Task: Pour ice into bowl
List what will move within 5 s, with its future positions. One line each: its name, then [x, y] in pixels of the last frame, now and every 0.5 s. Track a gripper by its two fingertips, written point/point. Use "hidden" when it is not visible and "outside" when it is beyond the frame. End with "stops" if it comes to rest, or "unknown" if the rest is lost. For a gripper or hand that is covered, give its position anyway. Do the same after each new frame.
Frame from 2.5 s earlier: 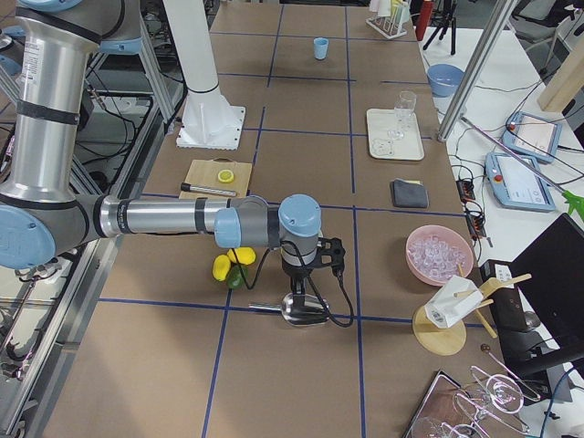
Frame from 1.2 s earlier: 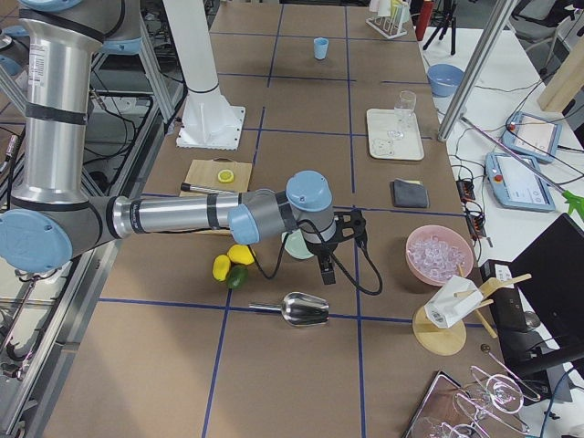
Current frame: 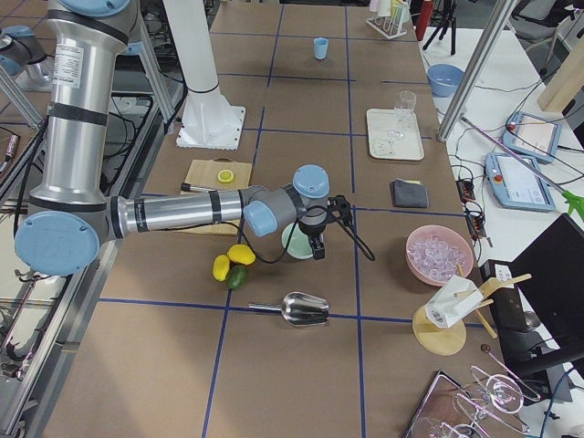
light green bowl: [301, 242] [301, 242] [301, 242] [307, 229] [319, 204] [323, 157] [326, 106] [323, 93] [320, 90] [317, 94] [316, 95]
robot's right gripper: [304, 237]/[312, 261] [306, 241]/[313, 266] [306, 242]/[312, 265] [308, 252]/[310, 257] [320, 223]/[320, 224] [332, 159]/[332, 160] [327, 119]/[327, 119] [322, 99]/[322, 100] [316, 102]/[316, 102] [315, 102]/[315, 106] [332, 87]/[332, 102]

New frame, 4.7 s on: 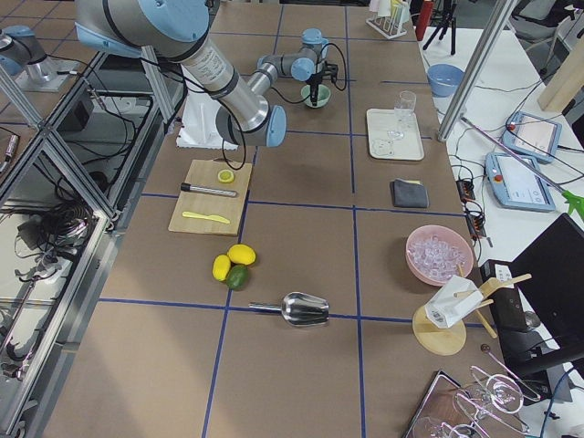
robot's left gripper: outside/[320, 0] outside/[320, 0] outside outside outside outside [333, 6]/[328, 12] [318, 19]/[314, 26] [311, 29]/[310, 36] [311, 33]/[310, 41] [314, 41]/[313, 49]
robot's right gripper: [318, 97]/[317, 105] [344, 91]/[345, 107] [366, 136]/[375, 154] [370, 211]/[385, 234] [347, 262]/[360, 290] [338, 274]/[350, 304] [334, 278]/[345, 309] [329, 281]/[340, 312] stops

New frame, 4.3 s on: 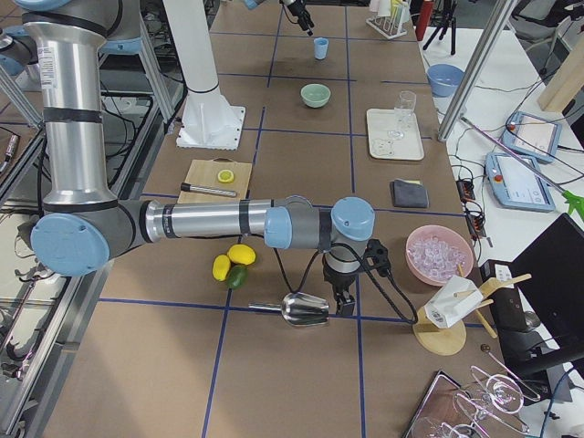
light blue cup: [320, 48] [320, 48] [320, 48] [321, 48] [322, 48] [323, 48] [327, 48] [335, 46] [343, 45] [346, 48] [342, 56]
robot's left gripper: [311, 31]/[310, 39] [312, 38]/[311, 46] [315, 44]/[314, 53] [319, 48]/[317, 57] [320, 51]/[319, 59] [321, 52]/[320, 60] [322, 52]/[321, 59] [330, 44]/[327, 52] [344, 44]/[337, 53] [353, 46]/[346, 56] [346, 56]/[339, 69]
robot's right gripper: [329, 281]/[339, 312] [329, 282]/[339, 313] [328, 282]/[339, 313] [328, 282]/[339, 313] [329, 282]/[340, 313] [330, 281]/[340, 312] [330, 281]/[341, 312] [329, 282]/[339, 313] [328, 284]/[338, 315] [320, 291]/[328, 323] [309, 298]/[315, 332]

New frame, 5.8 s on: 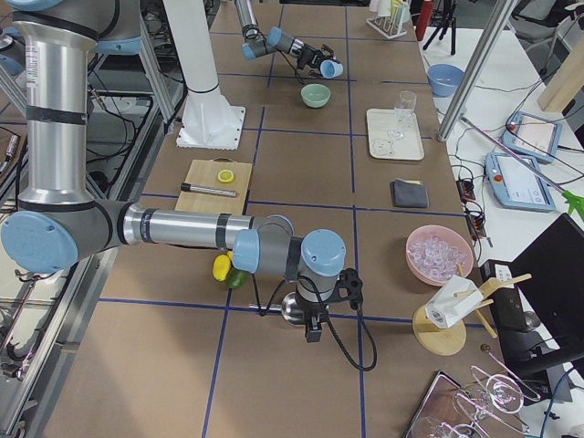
light blue cup: [332, 69] [332, 69] [332, 69] [332, 69] [332, 68] [332, 68] [331, 66] [330, 63] [328, 62] [328, 59] [328, 55]

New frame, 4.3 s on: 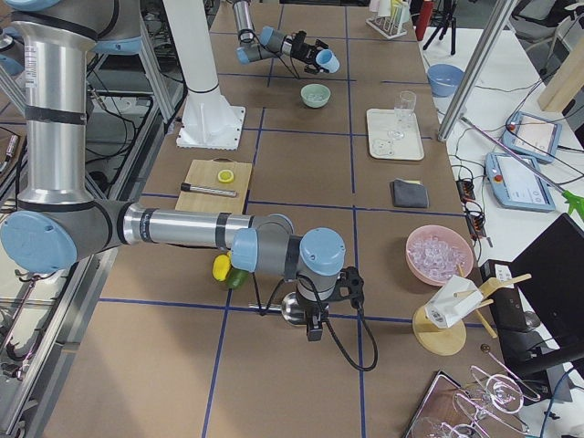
light blue cup: [328, 61] [328, 57] [329, 52] [329, 48] stops
robot's left gripper: [333, 60]/[328, 73] [332, 59]/[327, 69] [329, 61]/[324, 69] [330, 52]/[327, 59] [327, 49]/[326, 55] [325, 49]/[324, 55] [325, 49]/[324, 55] [324, 47]/[322, 55] [325, 42]/[323, 50] [334, 26]/[330, 35] [342, 14]/[336, 24]

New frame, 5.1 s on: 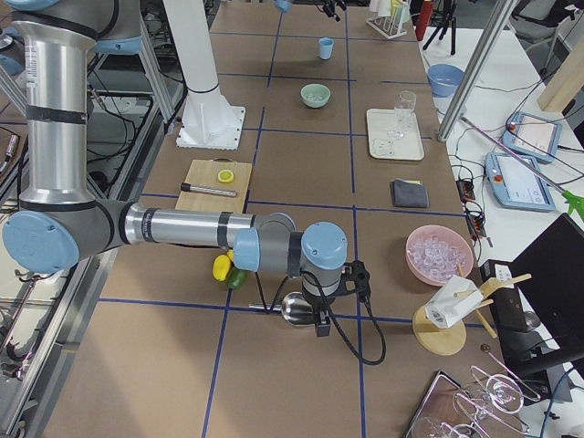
light green bowl: [316, 95] [316, 95] [316, 95] [316, 95] [316, 95] [316, 95] [316, 95] [316, 95] [315, 95] [314, 95] [324, 106]
robot's left gripper: [345, 10]/[339, 21] outside/[349, 1] outside outside/[326, 1] stops
robot's right gripper: [315, 294]/[320, 328] [319, 286]/[325, 320] [326, 269]/[335, 301] [330, 213]/[340, 240] [323, 134]/[330, 156] [317, 94]/[321, 112] [318, 87]/[319, 102] [314, 96]/[314, 109] [314, 102]/[314, 108] [314, 103]/[314, 104] [324, 93]/[324, 93]

